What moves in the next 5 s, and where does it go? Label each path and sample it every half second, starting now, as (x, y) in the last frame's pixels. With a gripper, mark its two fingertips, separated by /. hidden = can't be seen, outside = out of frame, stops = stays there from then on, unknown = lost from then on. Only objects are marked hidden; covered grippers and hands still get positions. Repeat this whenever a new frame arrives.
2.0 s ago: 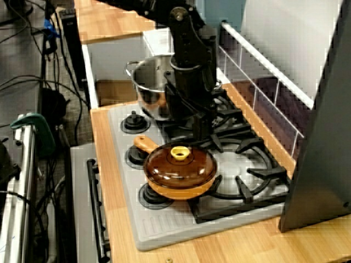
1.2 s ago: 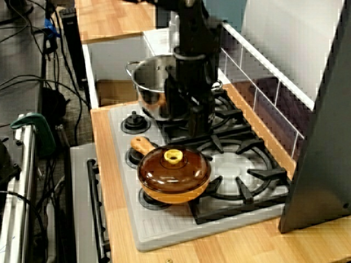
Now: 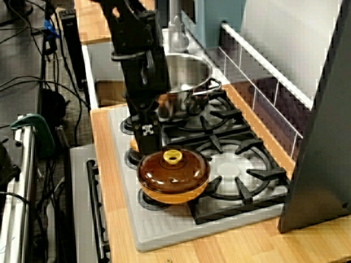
transparent lid with yellow knob: (173, 169) (174, 169) (174, 170) (174, 170) (174, 170) (173, 170) (170, 170) (182, 156) (195, 142) (226, 136) (236, 148)
orange toy frying pan: (171, 172) (171, 172) (172, 173) (172, 173) (172, 173) (170, 173) (167, 173) (164, 174) (161, 174) stops
black robot gripper: (147, 135)/(151, 153) (154, 145)/(160, 165) (162, 155)/(174, 174) (168, 156)/(179, 171) (174, 157)/(183, 167) (175, 157)/(184, 166) (172, 158)/(180, 166) (184, 144)/(193, 152) (196, 130)/(206, 139) (227, 124)/(237, 132) (238, 137)/(248, 145)

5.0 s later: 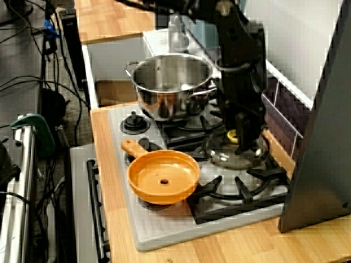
transparent lid with yellow knob: (236, 148) (236, 152) (236, 155) (236, 159) stops
black robot gripper: (238, 137)/(248, 145) (230, 135)/(244, 146) (222, 133)/(240, 147) (214, 131)/(235, 147) (206, 129)/(216, 147) (192, 130)/(189, 149) (180, 133)/(171, 151) (170, 136)/(157, 154) (163, 142)/(147, 161) (161, 158)/(143, 178) (161, 170)/(144, 192)

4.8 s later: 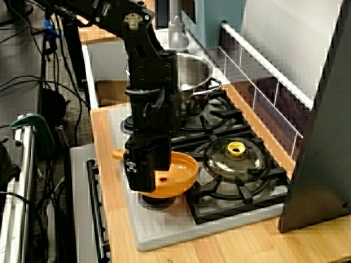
orange toy frying pan: (160, 173) (160, 173) (160, 173) (158, 172) (156, 169) (161, 138) (165, 124) (171, 111) (184, 107) (187, 108) (191, 109)
black robot gripper: (160, 169)/(141, 191) (162, 173)/(146, 196) (162, 182)/(145, 206) (157, 193)/(149, 204) (154, 187)/(149, 196) (159, 158)/(157, 165) (164, 149)/(163, 156) (172, 133)/(173, 140) (191, 130)/(195, 137) (198, 131)/(203, 138) (205, 132)/(212, 139)

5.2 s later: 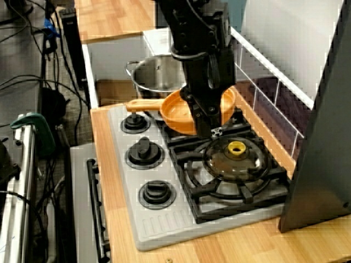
orange toy frying pan: (192, 109) (188, 115) (184, 111) (179, 91) (175, 76) (172, 65) (178, 67) (188, 71) (198, 76) stops
black robot gripper: (208, 133)/(215, 139) (205, 140)/(212, 147) (202, 133)/(209, 140) (196, 111)/(204, 117) (192, 93)/(200, 99) (188, 79)/(196, 84) (195, 81)/(203, 86) (205, 86)/(213, 91) (216, 91)/(224, 95) (216, 90)/(223, 95) (215, 90)/(226, 96)

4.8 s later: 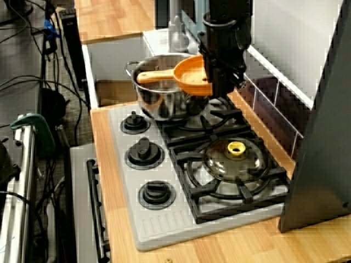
black robot gripper: (217, 92)/(224, 96) (214, 87)/(228, 97) (211, 84)/(231, 99) (209, 84)/(231, 101) (208, 78)/(230, 96) (204, 77)/(226, 96) (202, 82)/(223, 101) (203, 93)/(222, 112) (207, 101)/(225, 120) (222, 117)/(241, 136) (230, 133)/(251, 155)

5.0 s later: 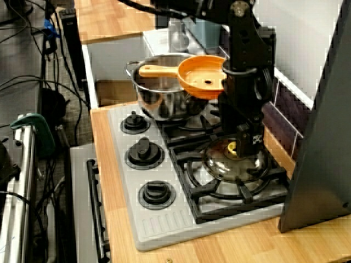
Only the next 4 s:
transparent lid with yellow knob: (236, 159) (236, 159) (236, 159) (237, 160) (235, 161) (226, 155) (217, 150) (205, 147) (194, 143)
black robot gripper: (230, 133)/(251, 155) (231, 139)/(249, 159) (231, 144)/(248, 164) (233, 150)/(246, 164) (233, 155)/(241, 162) (225, 148)/(233, 156) (215, 143)/(222, 150) (203, 139)/(210, 146) (191, 135)/(197, 142)

